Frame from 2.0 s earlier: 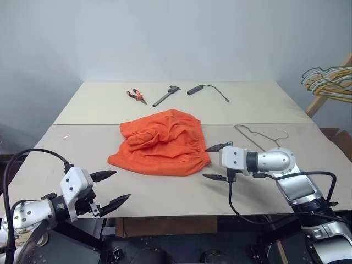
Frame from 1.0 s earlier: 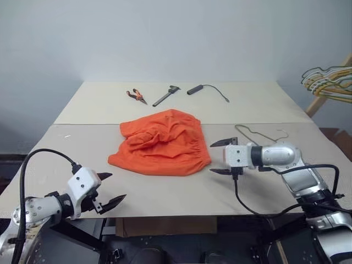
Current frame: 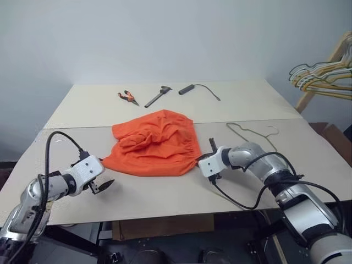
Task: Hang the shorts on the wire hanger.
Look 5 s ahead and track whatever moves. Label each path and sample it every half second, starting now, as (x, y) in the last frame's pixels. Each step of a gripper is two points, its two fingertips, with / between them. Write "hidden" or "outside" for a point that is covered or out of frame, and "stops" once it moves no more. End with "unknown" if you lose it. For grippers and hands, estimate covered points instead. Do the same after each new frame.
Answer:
orange shorts: (155, 145) (155, 145) (150, 149) (144, 153) (146, 165) (147, 178) (149, 183) (148, 184) (144, 183) (142, 178) (145, 177)
green wire hanger: (257, 138) (257, 138) (254, 137) (249, 136) (251, 137) (253, 137) (254, 137) (253, 137) (251, 134) (254, 125) (258, 125)
left gripper: (105, 161)/(115, 180) (109, 160)/(114, 167) (107, 170)/(109, 173) (103, 179)/(103, 182) (101, 206)/(101, 209) (102, 227)/(103, 230) (108, 217)/(104, 237) (123, 164)/(130, 195) (138, 141)/(146, 167) (142, 143)/(150, 170) (140, 147)/(149, 174)
right gripper: (195, 160)/(196, 164) (194, 162)/(195, 164) (194, 163)/(195, 165) (194, 164)/(195, 166) (198, 174)/(199, 177) (204, 186)/(205, 188) (210, 176)/(215, 192) (235, 131)/(226, 149) (263, 117)/(250, 132) (263, 126)/(250, 139) (256, 130)/(246, 138)

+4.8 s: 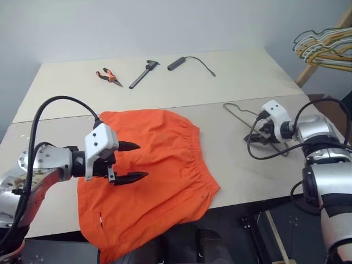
orange shorts: (144, 177) (145, 177) (146, 179) (145, 182) (143, 184) (142, 184) stops
green wire hanger: (260, 124) (256, 127) (244, 112) (209, 87) (179, 87) (175, 92) (172, 91) (157, 92) (145, 92) stops
left gripper: (140, 147)/(149, 174) (139, 148)/(148, 174) (143, 133)/(155, 152) (151, 101)/(165, 105) (155, 84)/(161, 84) (153, 81)/(155, 82) (153, 79)/(155, 80) (125, 76)/(127, 78) (103, 73)/(106, 75) (103, 73)/(106, 75) (107, 75)/(110, 76)
right gripper: (257, 129)/(244, 139) (254, 133)/(248, 138) (242, 123)/(241, 125) (208, 108)/(207, 111) (180, 117)/(180, 119) (179, 122)/(178, 124) (178, 120)/(168, 136) (182, 134)/(178, 149) (180, 145)/(180, 160) (174, 148)/(174, 156) (170, 151)/(169, 154)

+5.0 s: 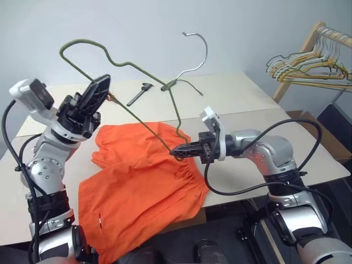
orange shorts: (139, 184) (139, 184) (139, 184) (140, 184) (141, 184) (141, 184) (141, 183) (143, 181) (143, 178) (140, 176) (139, 179)
green wire hanger: (145, 92) (189, 126) (233, 161) (232, 165) (230, 163) (224, 161) (214, 154) (206, 143) (195, 131) (179, 118) (173, 121)
left gripper: (107, 75)/(110, 76) (124, 111)/(130, 123) (141, 147)/(150, 170) (146, 146)/(154, 171) (146, 145)/(154, 171) (145, 147)/(154, 171) (146, 147)/(155, 172) (148, 147)/(158, 172) (141, 118)/(151, 145) (133, 82)/(140, 111) (138, 101)/(144, 119)
right gripper: (170, 151)/(169, 154) (208, 173)/(208, 175) (247, 195)/(246, 197) (247, 197)/(246, 199) (244, 195)/(243, 197) (239, 192)/(239, 194) (231, 184)/(230, 186) (220, 173)/(220, 175) (214, 161)/(213, 163) (206, 148)/(206, 151) (203, 149)/(203, 151)

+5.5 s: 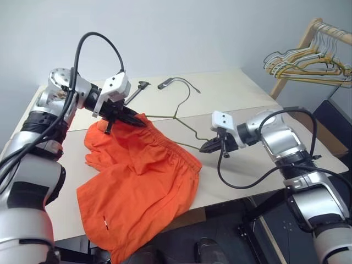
orange shorts: (138, 182) (136, 181) (133, 180) (134, 180) (137, 178) (148, 177) (155, 180) (157, 179) (156, 176) (157, 175) (161, 175)
green wire hanger: (167, 123) (162, 119) (156, 115) (154, 114) (151, 111) (151, 117) (153, 132) (155, 133) (156, 129) (158, 127) (161, 126)
left gripper: (144, 119)/(147, 126) (139, 118)/(142, 123) (134, 115)/(137, 119) (133, 116)/(136, 119) (129, 117)/(132, 120) (127, 124)/(129, 127) (126, 133)/(128, 137) (130, 131)/(132, 134) (133, 126)/(136, 130) (135, 125)/(137, 129) (137, 125)/(139, 129)
right gripper: (200, 149)/(199, 151) (207, 147)/(203, 154) (216, 145)/(208, 157) (192, 163)/(188, 168) (190, 161)/(188, 164) (203, 152)/(202, 155) (211, 150)/(210, 153) (206, 143)/(205, 146) (196, 136)/(195, 138) (195, 132)/(193, 140) (200, 134)/(195, 147)

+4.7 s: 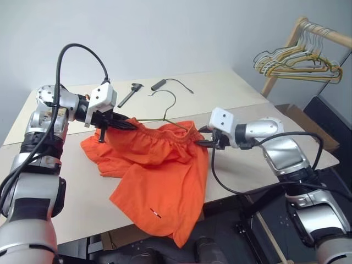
orange shorts: (157, 174) (163, 175) (164, 175) (165, 174) (196, 163) (243, 148) (290, 134) (305, 133) (307, 136) (310, 139) (315, 141)
green wire hanger: (158, 126) (162, 125) (164, 126) (169, 123) hidden hidden hidden hidden hidden hidden hidden
left gripper: (135, 124)/(137, 128) (137, 125)/(140, 129) (139, 126)/(142, 131) (139, 109)/(139, 128) (141, 92)/(145, 119) (150, 88)/(159, 114) (159, 85)/(173, 110) (162, 86)/(176, 112) (162, 88)/(176, 115) (162, 89)/(177, 116) (153, 98)/(168, 123)
right gripper: (197, 131)/(194, 142) (201, 135)/(196, 150) (199, 138)/(196, 143) (201, 139)/(199, 142) outside outside outside outside outside outside (330, 68)/(305, 68)

